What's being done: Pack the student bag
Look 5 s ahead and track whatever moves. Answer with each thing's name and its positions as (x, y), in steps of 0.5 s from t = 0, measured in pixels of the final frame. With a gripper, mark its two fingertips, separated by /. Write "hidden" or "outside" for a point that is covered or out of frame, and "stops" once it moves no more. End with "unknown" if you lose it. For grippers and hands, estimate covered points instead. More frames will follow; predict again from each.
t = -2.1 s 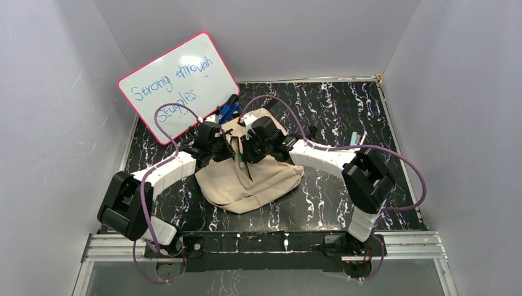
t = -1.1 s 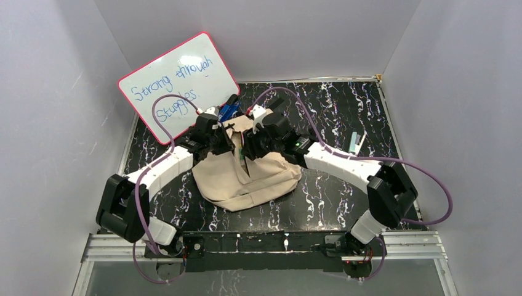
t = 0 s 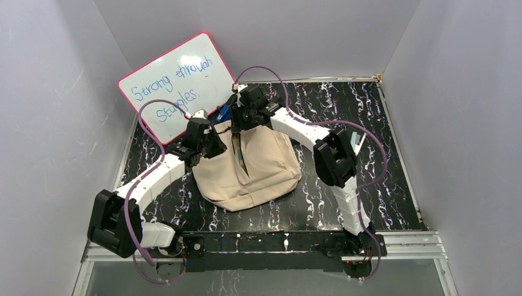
robot's left gripper: (222, 148)/(226, 146) (222, 150)/(224, 149) (222, 151)/(224, 150) (222, 150)/(224, 149) (218, 138)/(226, 133) (225, 131)/(232, 124) (229, 129)/(234, 123) (232, 126)/(233, 125) (237, 122)/(238, 121) (242, 126)/(243, 126) (246, 137)/(247, 137)
robot's right gripper: (232, 130)/(242, 127) (229, 133)/(237, 130) (230, 133)/(233, 133) (233, 133)/(234, 133) (234, 132)/(235, 132) (234, 132)/(235, 132) (234, 133)/(235, 132) (234, 132)/(236, 132) (245, 125)/(251, 123) (253, 130)/(257, 128) (254, 130)/(257, 129)

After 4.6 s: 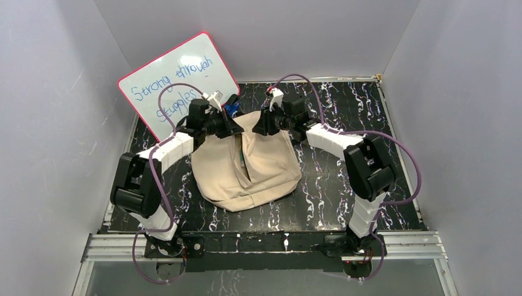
robot's left gripper: (244, 131)/(245, 130) (247, 138)/(248, 138) (247, 145)/(248, 145) (239, 137)/(240, 137) (234, 129)/(235, 129) stops
robot's right gripper: (253, 129)/(257, 128) (254, 130)/(257, 130) (255, 131)/(257, 131) (253, 127)/(258, 124) (251, 133)/(254, 128) (241, 132)/(244, 128) (235, 135)/(239, 132) (233, 137)/(235, 134) (232, 136)/(233, 135) stops

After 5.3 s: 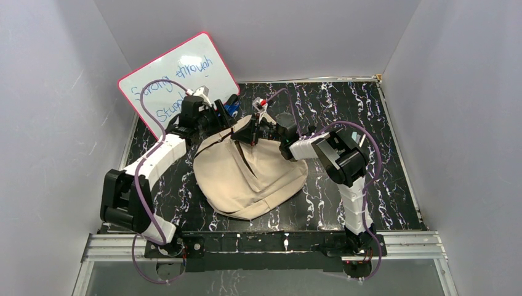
robot's left gripper: (223, 126)/(236, 121) (220, 137)/(232, 129) (225, 143)/(235, 135) (228, 143)/(234, 139) (222, 143)/(232, 135) (225, 147)/(234, 136) (230, 148)/(236, 140) (232, 147)/(234, 145) stops
robot's right gripper: (231, 135)/(231, 135) (233, 139)/(233, 139) (233, 139)/(233, 139) (233, 139)/(233, 139) (233, 139)/(233, 139) (234, 140)/(234, 140) (234, 142)/(234, 142) (235, 143)/(235, 143) (238, 147)/(238, 147) (243, 155)/(243, 155) (252, 169)/(252, 169)

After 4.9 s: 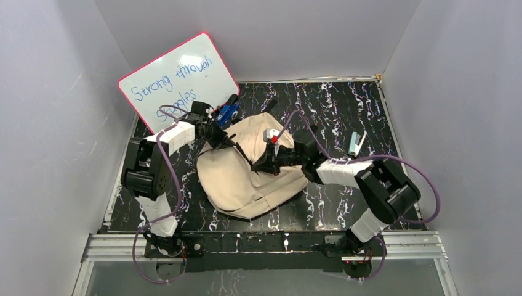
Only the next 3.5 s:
robot's left gripper: (234, 145)/(235, 144) (235, 143)/(236, 142) (235, 143)/(236, 142) (225, 128)/(232, 123) (187, 109)/(207, 100) (156, 135)/(181, 123) (154, 152)/(177, 138) (155, 151)/(178, 138)
robot's right gripper: (250, 168)/(250, 168) (259, 175)/(259, 175) (264, 181)/(264, 181) (262, 174)/(266, 166) (278, 122)/(300, 114) (326, 124)/(349, 127) (336, 124)/(360, 130) (335, 129)/(358, 135)

